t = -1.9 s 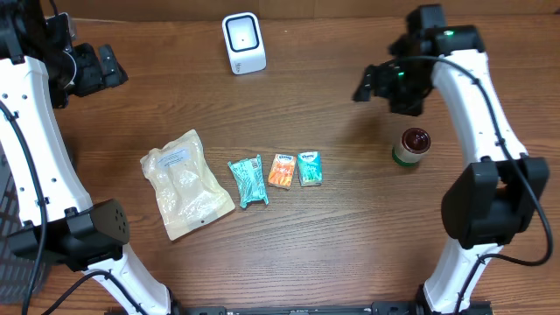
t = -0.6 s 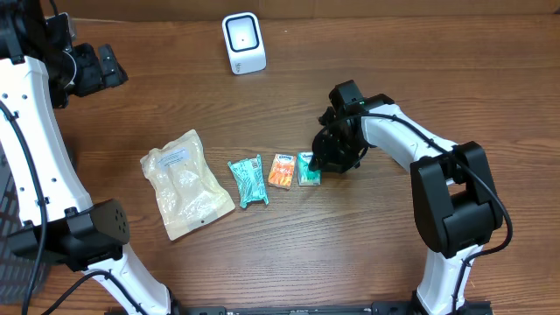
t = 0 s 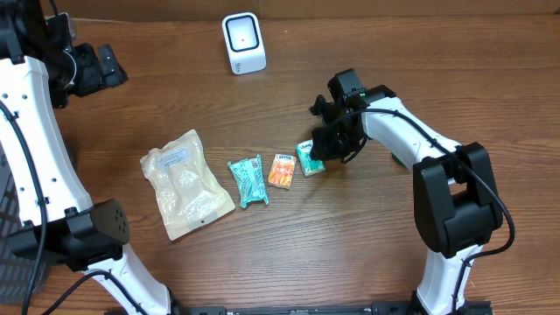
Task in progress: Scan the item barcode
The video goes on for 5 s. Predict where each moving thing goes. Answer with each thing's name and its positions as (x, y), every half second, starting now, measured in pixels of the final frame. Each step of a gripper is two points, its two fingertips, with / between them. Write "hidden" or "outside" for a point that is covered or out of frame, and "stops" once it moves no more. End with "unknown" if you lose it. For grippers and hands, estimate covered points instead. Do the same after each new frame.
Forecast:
small teal tissue pack: (310, 157) (312, 159) (313, 150) (314, 137) (314, 135) (307, 135) (298, 135) (280, 91) (254, 2) (252, 12) (250, 21)
robot's right gripper: (313, 158)/(320, 156) (299, 155)/(300, 155) (313, 172)/(313, 172) (326, 124)/(331, 124) (326, 127)/(340, 132) (311, 143)/(323, 148) (314, 145)/(314, 145) (297, 92)/(297, 92) outside (252, 28)/(252, 28) (254, 27)/(254, 27)

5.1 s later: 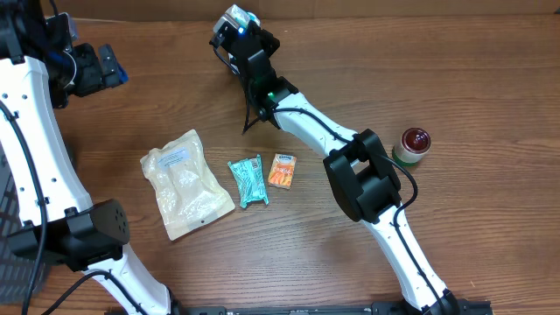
small teal tissue pack: (249, 22) (257, 17) (307, 76) (364, 126) (399, 138) (414, 143) (418, 143) stops
teal wipes packet: (248, 181) (248, 181) (248, 181) (248, 181) (248, 181) (248, 181) (248, 181) (248, 181) (251, 181) (255, 181) (266, 181)
dark jar with green lid: (411, 147) hidden (411, 147) (411, 147) (427, 153) (440, 155) (444, 156) stops
robot's right gripper: (254, 27)/(254, 27) (257, 24)/(257, 24) (332, 93)/(332, 93) (369, 133)/(370, 133) (401, 143)/(406, 145) (405, 139)/(422, 148) (355, 116)/(391, 131) (277, 149)/(296, 151) (261, 187)/(266, 187) (273, 186)/(278, 187) (292, 172)/(301, 172)

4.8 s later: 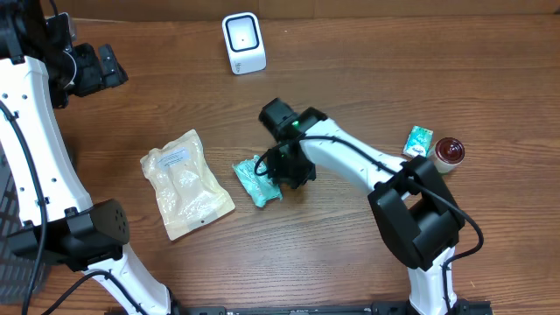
orange tissue pack: hidden (286, 155) hidden hidden (287, 156) (287, 157) (281, 157) (275, 142) (283, 109) (295, 96) (299, 18)
teal wipes packet: (257, 181) (279, 180) (258, 197) stops
robot's right gripper: (280, 181)/(289, 181) (293, 171)/(303, 172) (266, 199)/(275, 199) (286, 136)/(305, 135) (301, 145)/(315, 142) (298, 155)/(306, 154) (297, 160)/(297, 160) (287, 138)/(287, 138) (297, 118)/(297, 118) (319, 129)/(319, 129) (290, 11)/(290, 11)

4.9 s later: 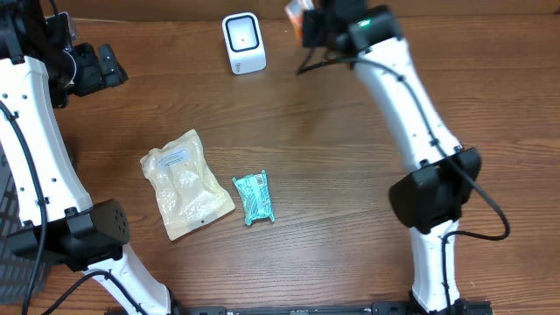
orange tissue pack: (299, 18) hidden (250, 23) hidden (295, 47) (386, 129) (390, 147) stops
robot's right gripper: (308, 23)/(308, 23) (254, 18)/(254, 18) (260, 32)/(260, 31) (252, 40)/(253, 40) (327, 64)/(327, 64) (397, 130)/(397, 130) (396, 140)/(414, 147) (315, 143)/(320, 143) (250, 191)/(250, 191) (234, 220)/(234, 220) (253, 221)/(253, 221)

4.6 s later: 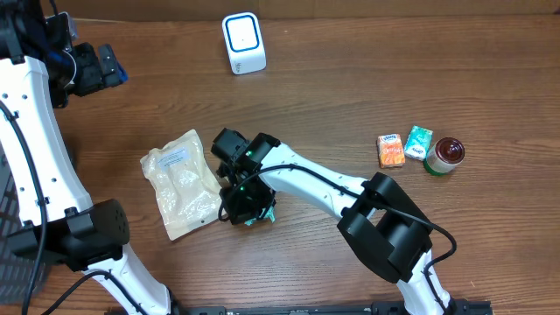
teal wipes packet: (254, 198) (262, 191) (271, 184) (276, 181) (276, 181) (276, 181) (276, 181) (276, 173) (280, 138) (275, 104) (264, 71)
robot's right gripper: (237, 224)/(237, 224) (258, 216)/(258, 216) (281, 192)/(281, 192) (307, 150)/(327, 152) (303, 154)/(322, 155) (295, 158)/(312, 158) (281, 169)/(297, 170) (285, 172)/(285, 172) (289, 147)/(289, 147) (313, 100)/(313, 100) (283, 72)/(283, 72)

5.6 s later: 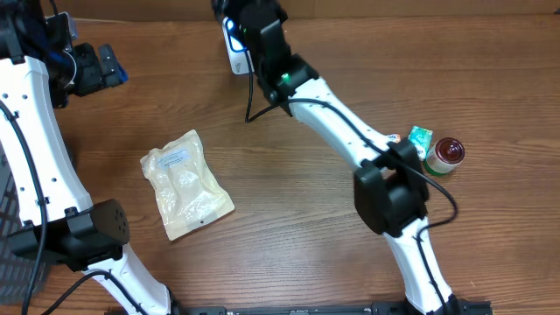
teal wipes packet: hidden (250, 14) (253, 20) (266, 29) (325, 72) (391, 148) (403, 175) (403, 182) stops
robot's right gripper: outside (248, 13)/(248, 13) (251, 12)/(251, 12) (261, 11)/(261, 11) (359, 75)/(360, 75) (412, 146)/(415, 148) (377, 113)/(416, 125) (258, 126)/(290, 121) (204, 190)/(229, 177) (198, 191)/(212, 182) (207, 194)/(207, 194)

